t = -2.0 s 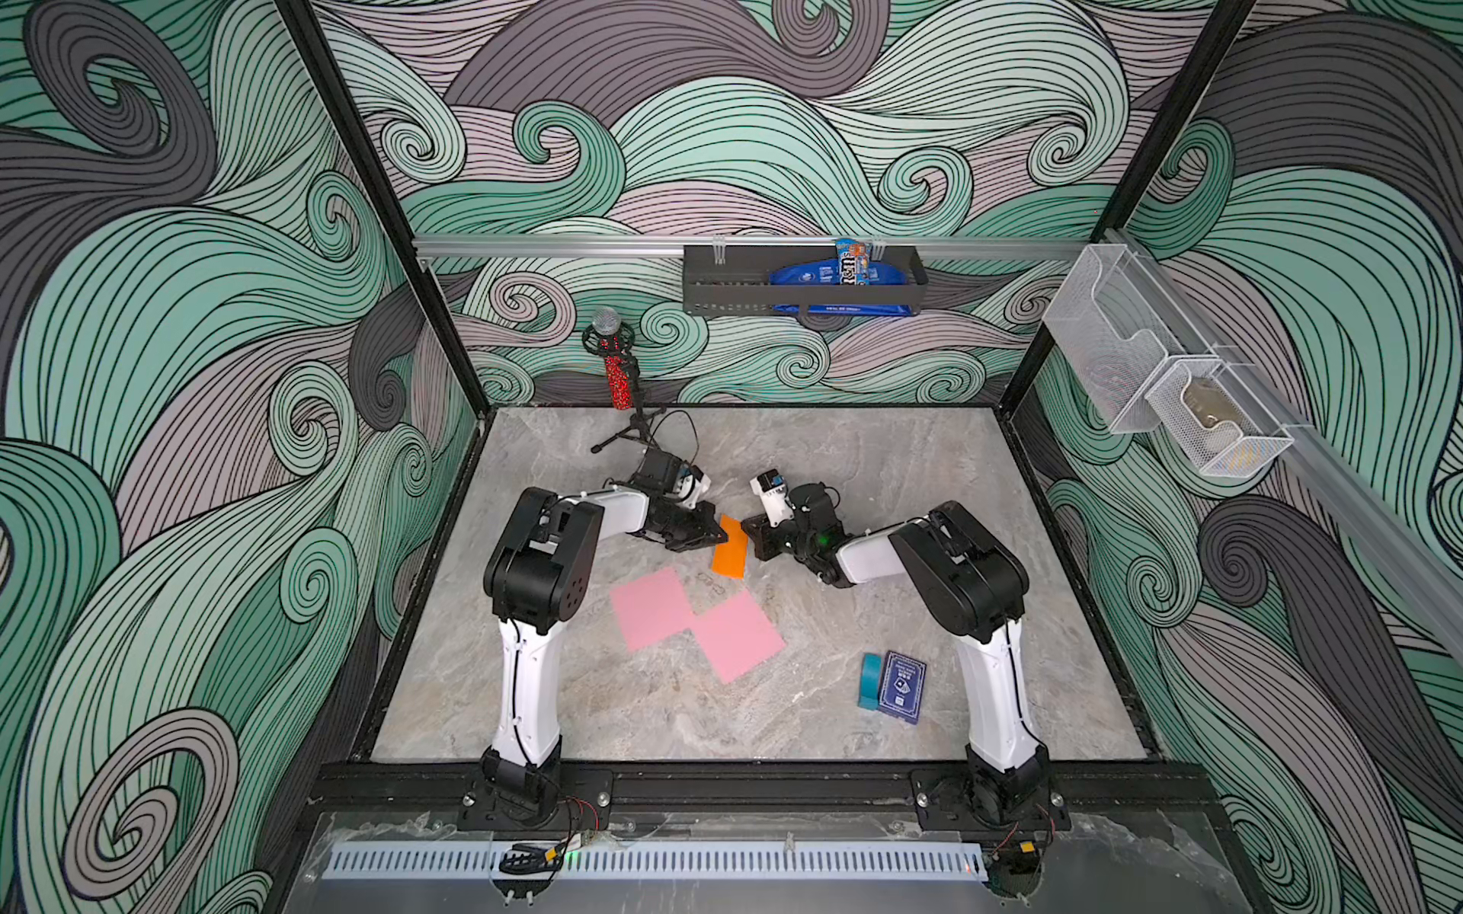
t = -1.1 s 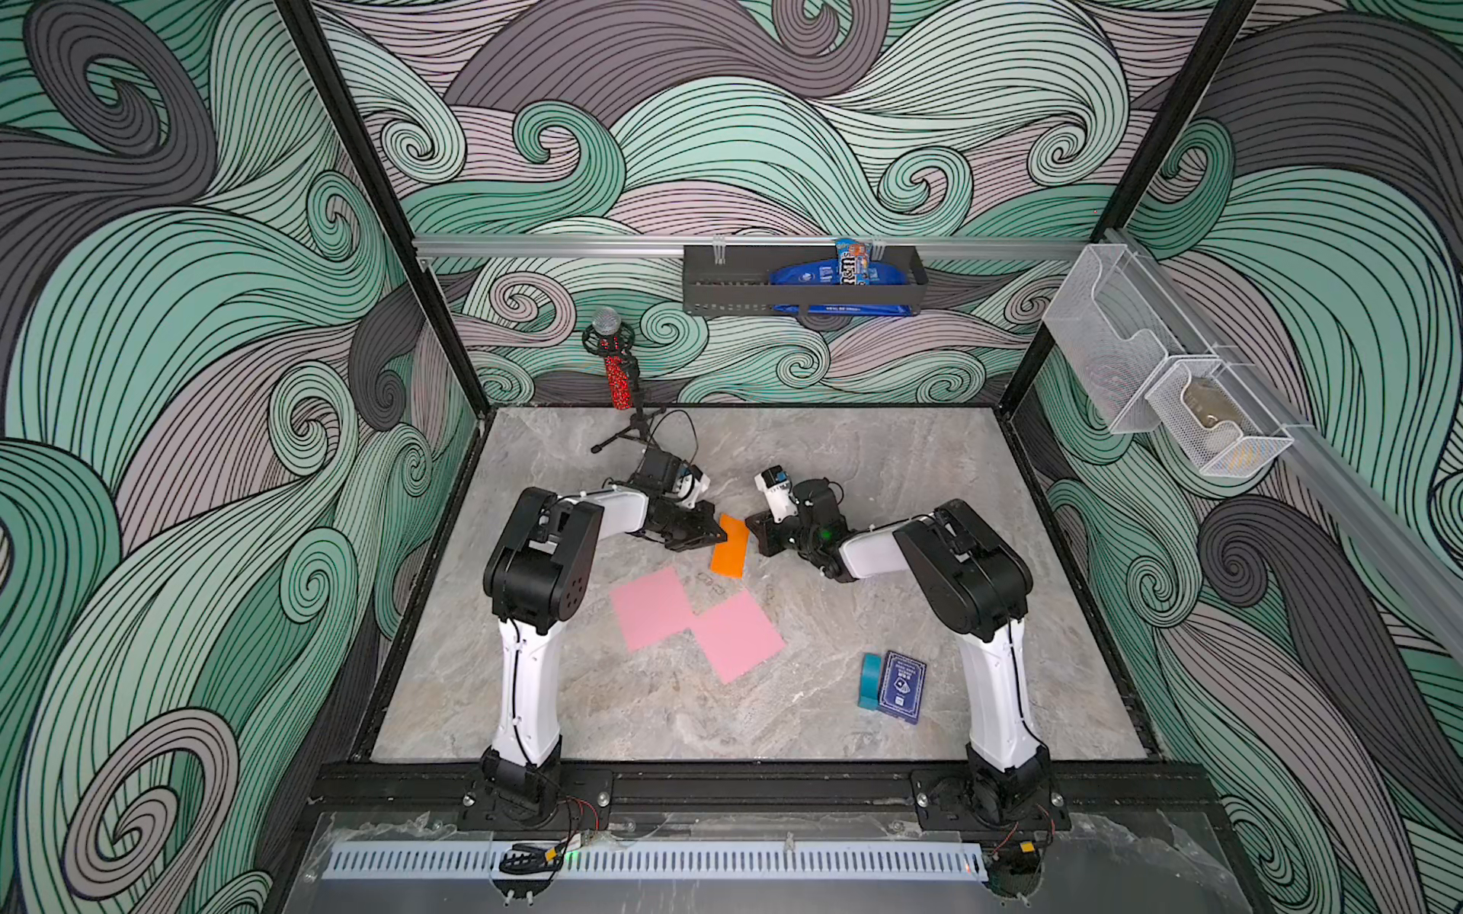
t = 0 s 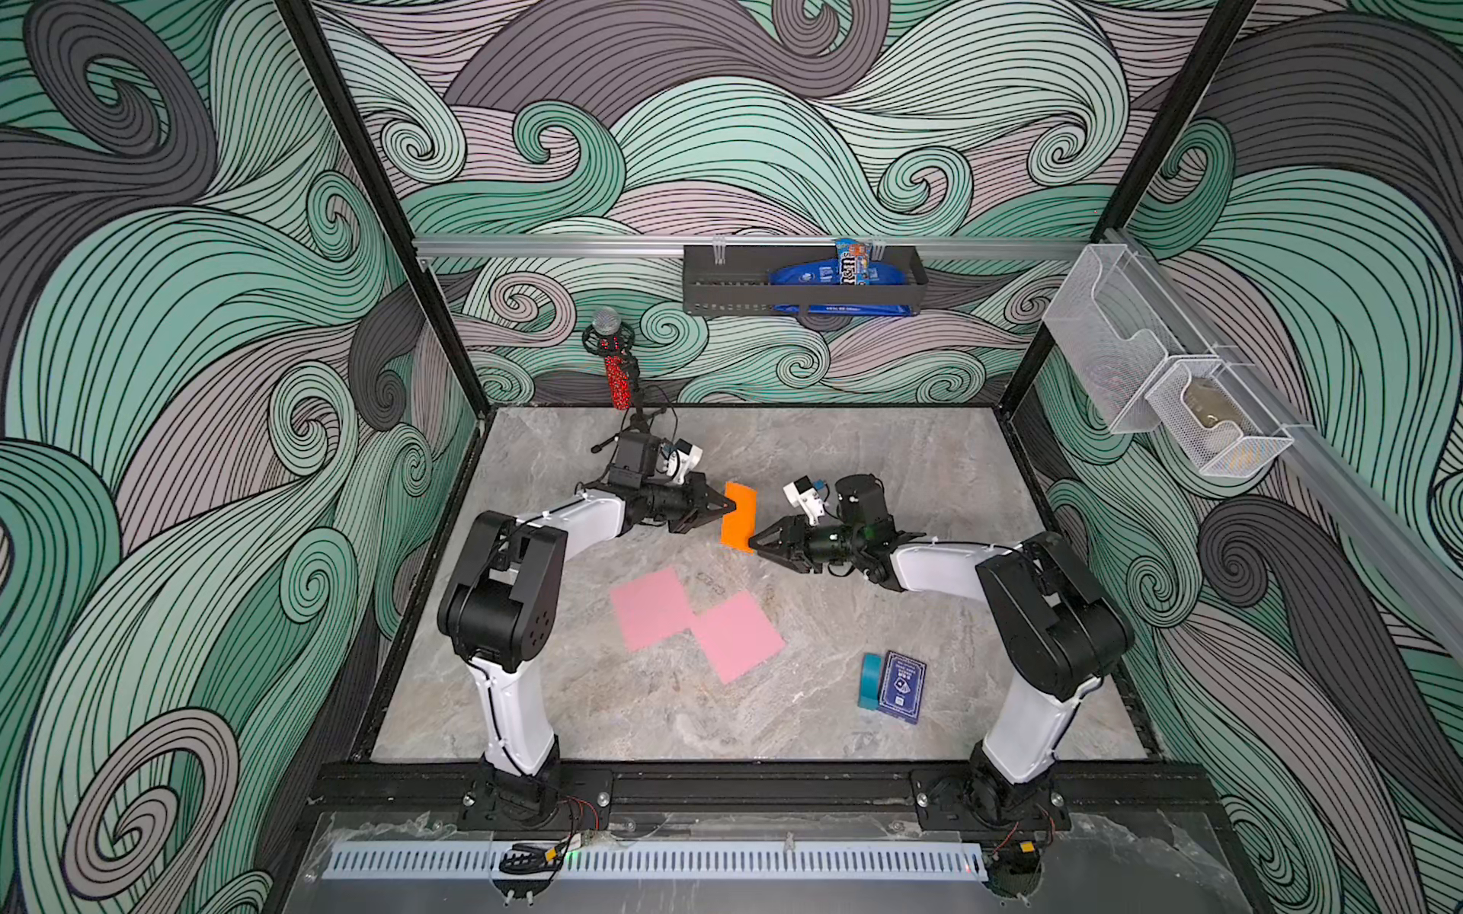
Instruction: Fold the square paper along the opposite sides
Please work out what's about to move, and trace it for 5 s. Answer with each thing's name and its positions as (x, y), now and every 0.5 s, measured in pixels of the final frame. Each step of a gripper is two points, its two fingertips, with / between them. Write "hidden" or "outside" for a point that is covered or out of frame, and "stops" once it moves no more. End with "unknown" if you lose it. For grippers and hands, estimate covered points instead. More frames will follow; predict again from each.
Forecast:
orange folded paper: (738, 516) (741, 512) (743, 508) (756, 488) stops
left gripper: (738, 503)/(736, 507) (740, 500)/(738, 504) (741, 498)/(738, 503) (732, 490)/(711, 509) (723, 504)/(685, 529) (720, 509)/(681, 534) (718, 512)/(681, 535) (709, 508)/(677, 533) (704, 507)/(677, 532) (696, 524)/(677, 547) (693, 526)/(677, 548)
right gripper: (747, 539)/(750, 544) (746, 535)/(748, 539) (747, 532)/(750, 537) (758, 513)/(760, 518) (753, 512)/(755, 516) (759, 512)/(761, 516) (761, 508)/(768, 516) (770, 507)/(781, 519) (747, 552)/(773, 580) (735, 608)/(762, 640) (742, 593)/(765, 625)

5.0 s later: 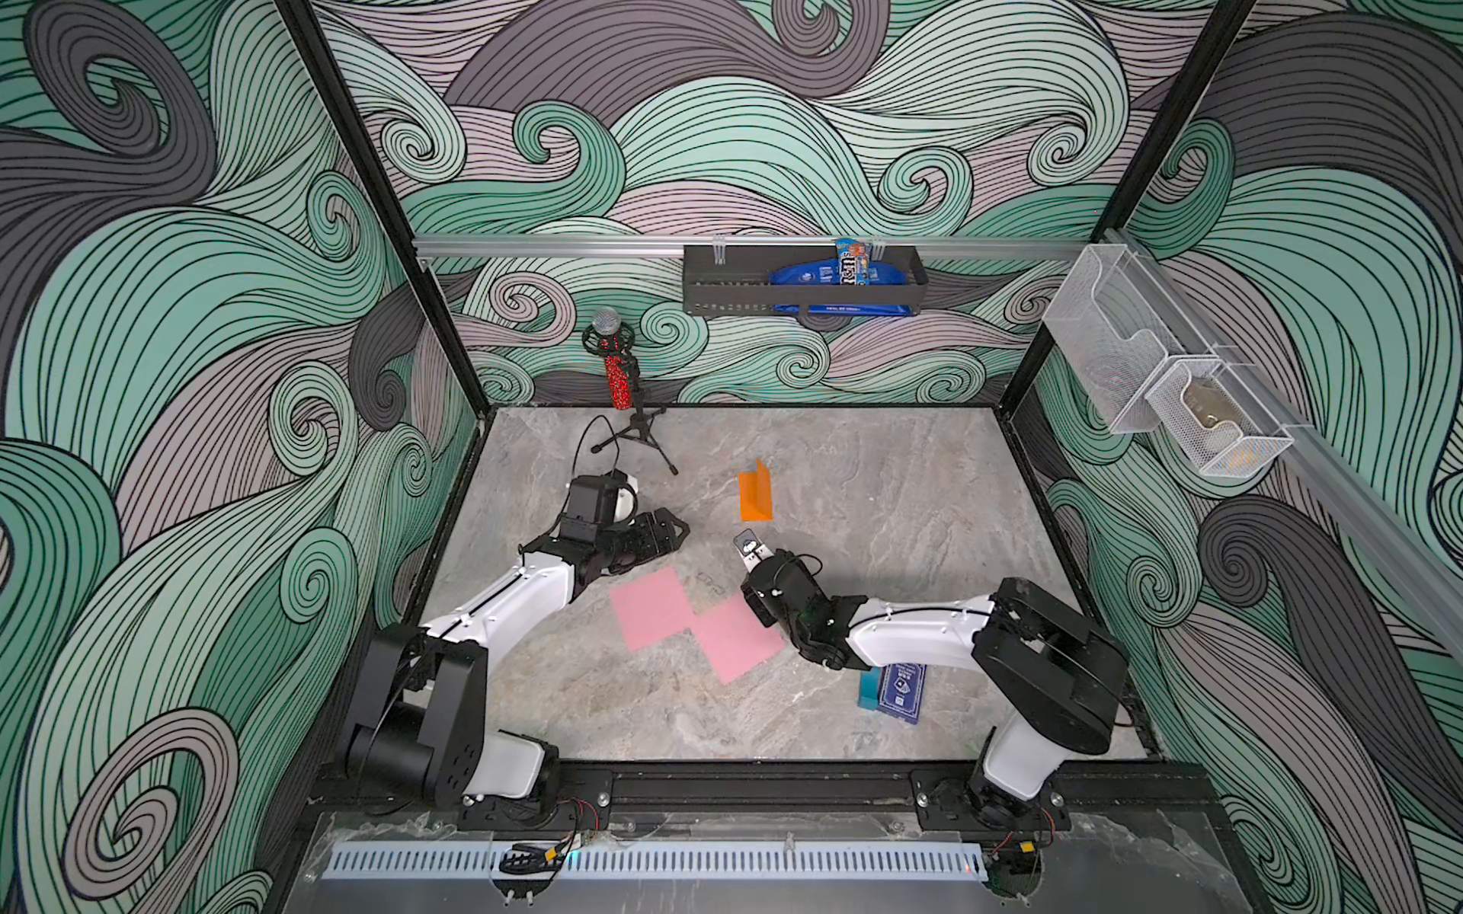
pink square paper: (736, 635) (736, 635) (736, 638) (740, 627) (763, 611) (768, 608) (764, 608) (756, 606) (743, 598) (757, 558) (755, 558)
left gripper: (693, 526)/(677, 548) (690, 526)/(677, 548) (690, 528)/(677, 551) (693, 539)/(679, 559) (725, 564)/(707, 586) (754, 595)/(746, 605) (764, 597)/(760, 604) (758, 596)/(754, 605) (746, 591)/(741, 598) (750, 553)/(750, 558) (746, 549)/(746, 554)
right gripper: (743, 592)/(766, 624) (761, 571)/(779, 610) (718, 617)/(752, 654) (731, 608)/(751, 647) (760, 575)/(773, 612) (782, 587)/(797, 611) (775, 597)/(797, 618) (758, 602)/(785, 623) (762, 579)/(795, 606) (764, 571)/(768, 578) (764, 558)/(766, 565)

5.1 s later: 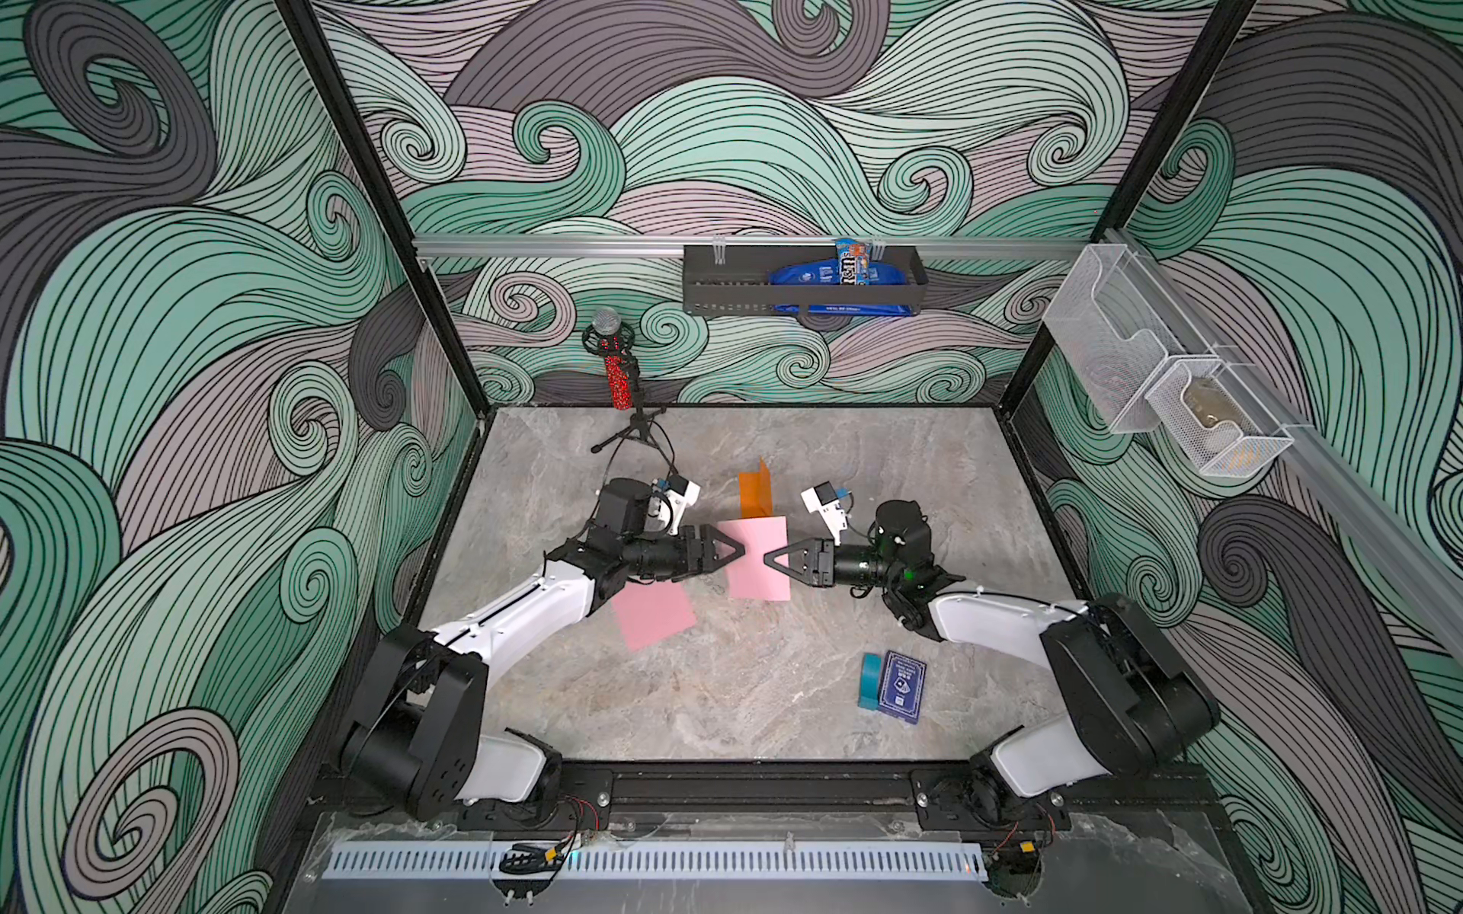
left gripper: (745, 548)/(745, 553) (739, 539)/(739, 544) (729, 537)/(729, 541) stops

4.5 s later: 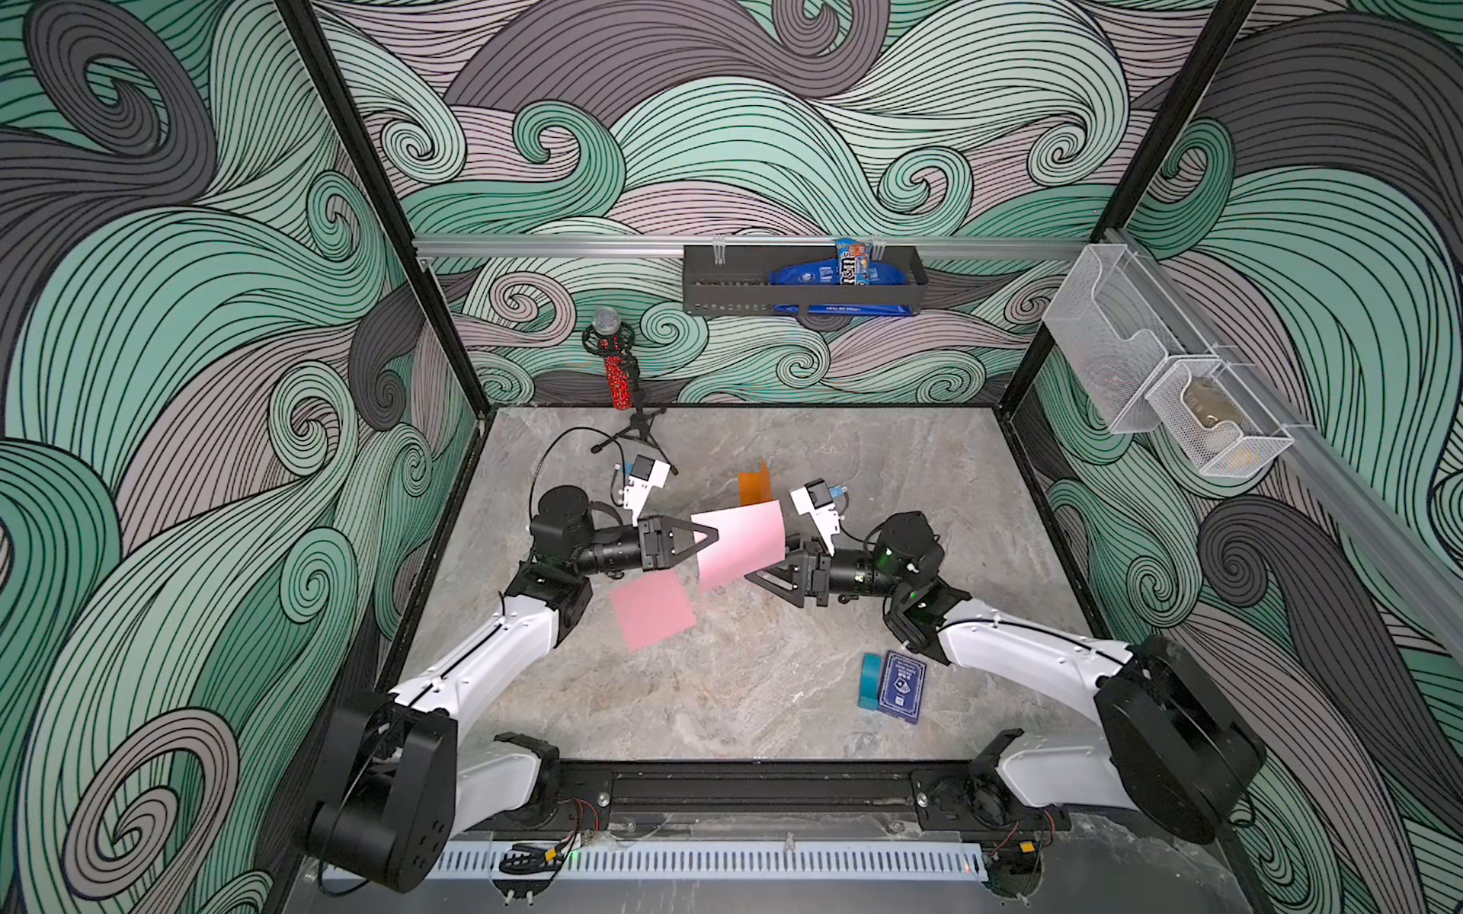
pink square paper: (738, 542) (737, 549) (732, 556) (717, 558) (716, 561) (717, 560) (718, 557) stops
right gripper: (745, 560)/(745, 578) (752, 545)/(757, 563) (754, 536)/(761, 555) (737, 553)/(736, 573) (712, 576)/(712, 583) stops

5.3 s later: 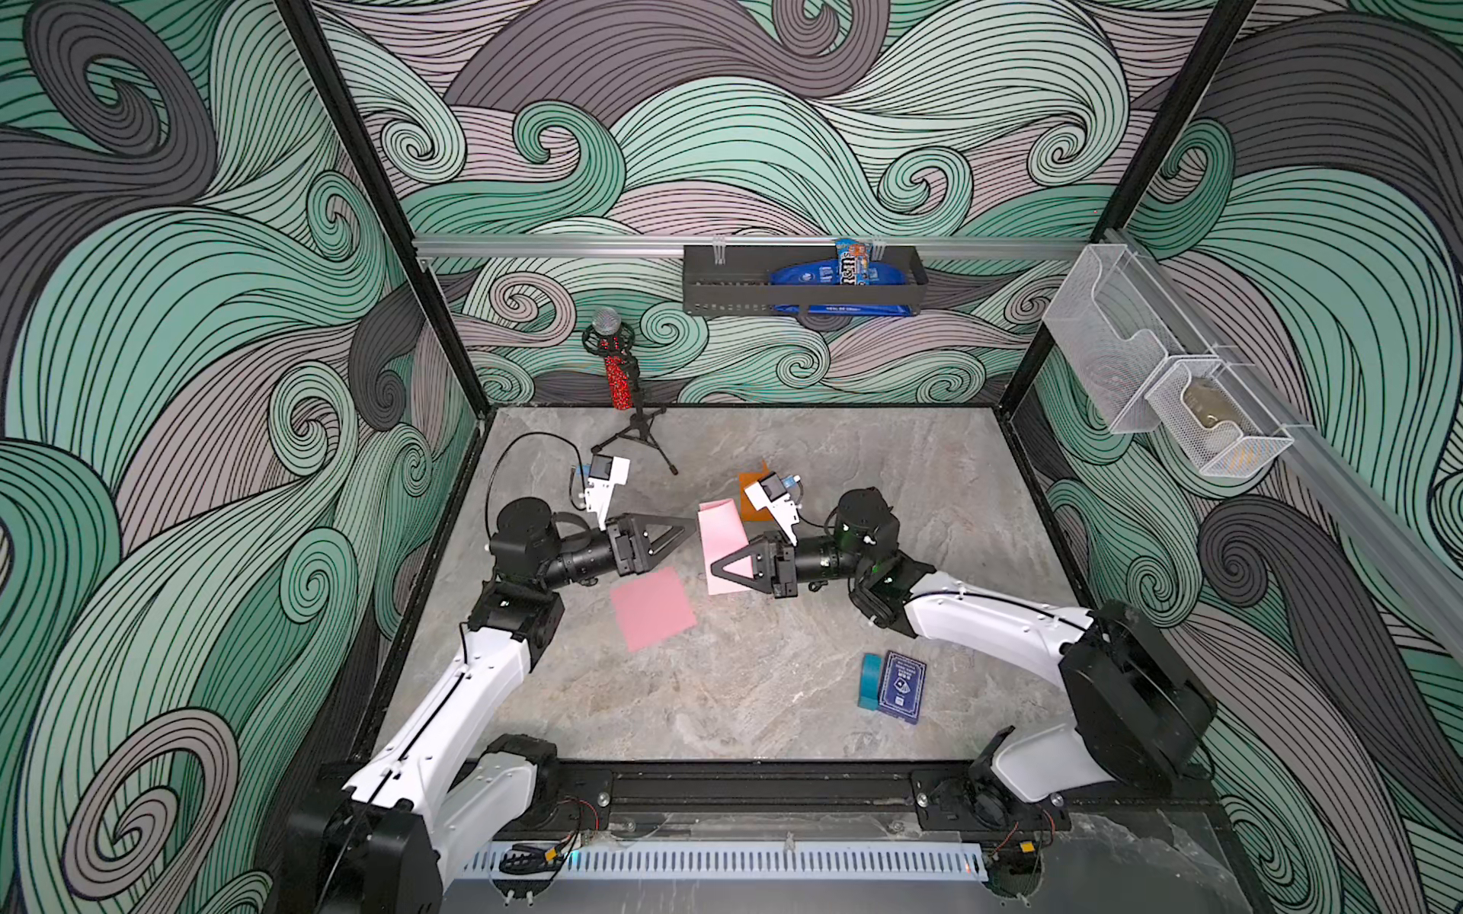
pink square paper: (727, 546) (727, 542) (726, 540) (725, 556) (726, 591) (728, 612) stops
left gripper: (690, 519)/(684, 539) (706, 534)/(701, 548) (718, 539)/(715, 547) (724, 546)/(723, 551) (728, 580)/(726, 585) (731, 601)/(728, 606) stops
right gripper: (709, 564)/(709, 569) (709, 562)/(709, 566) (708, 562)/(708, 566) (722, 569)/(721, 577) (761, 582)/(756, 596) (754, 595)/(750, 609) (740, 613)/(736, 625) (738, 639)/(733, 649) (735, 624)/(731, 633) (737, 596)/(735, 605) (744, 583)/(744, 592)

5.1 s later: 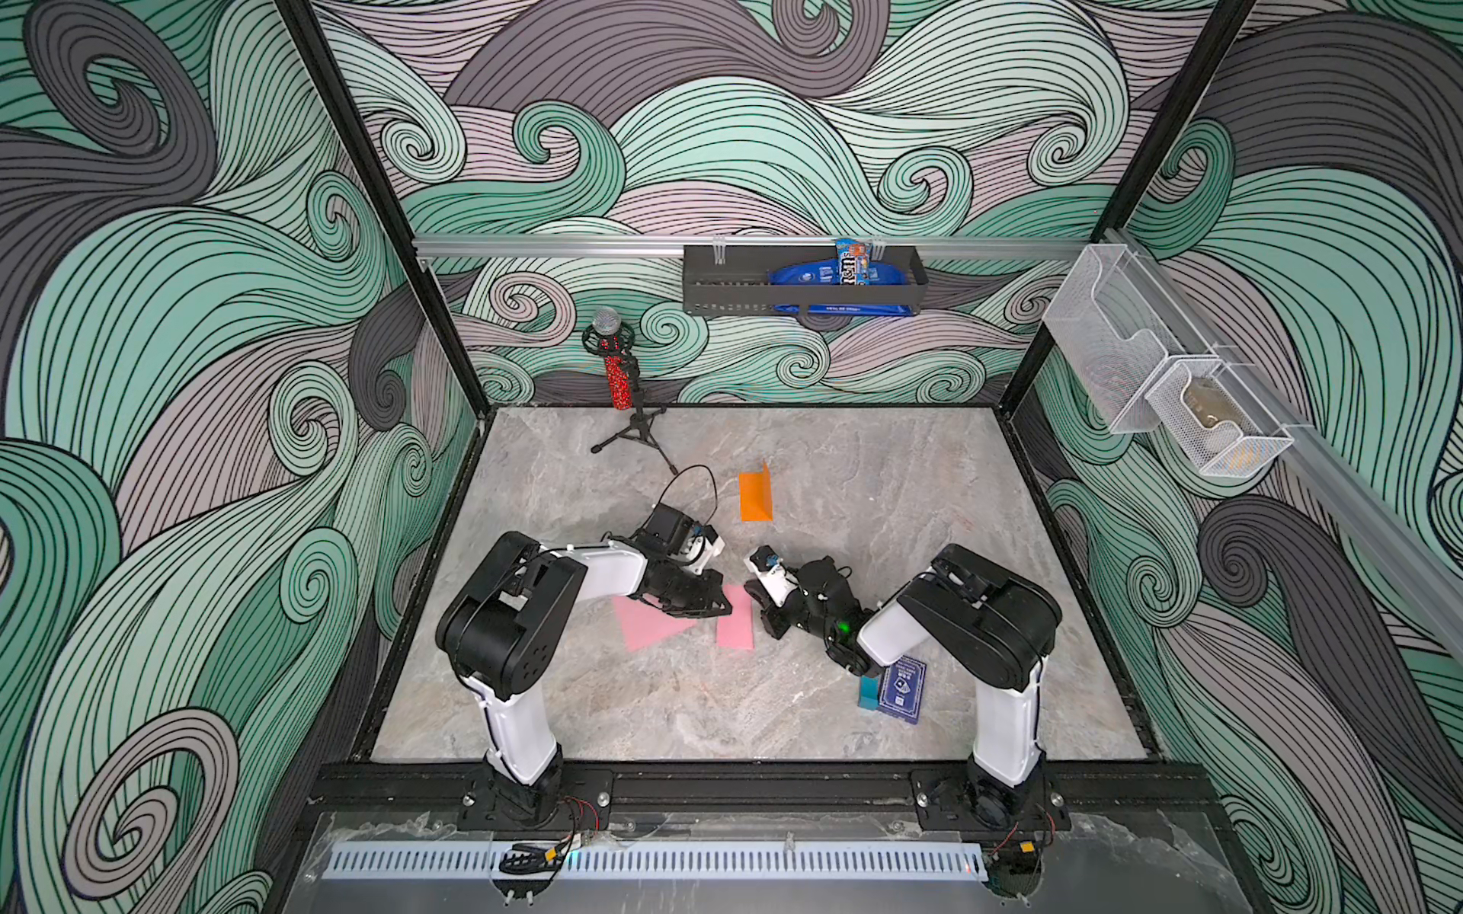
right gripper: (745, 580)/(745, 590) (759, 574)/(761, 583) (741, 606)/(738, 615) (745, 627)/(742, 636) (750, 621)/(747, 630) (738, 631)/(734, 640) (736, 640)/(733, 649) (749, 660)/(745, 669) (741, 581)/(741, 590) (743, 583)/(741, 590) (757, 576)/(757, 583)

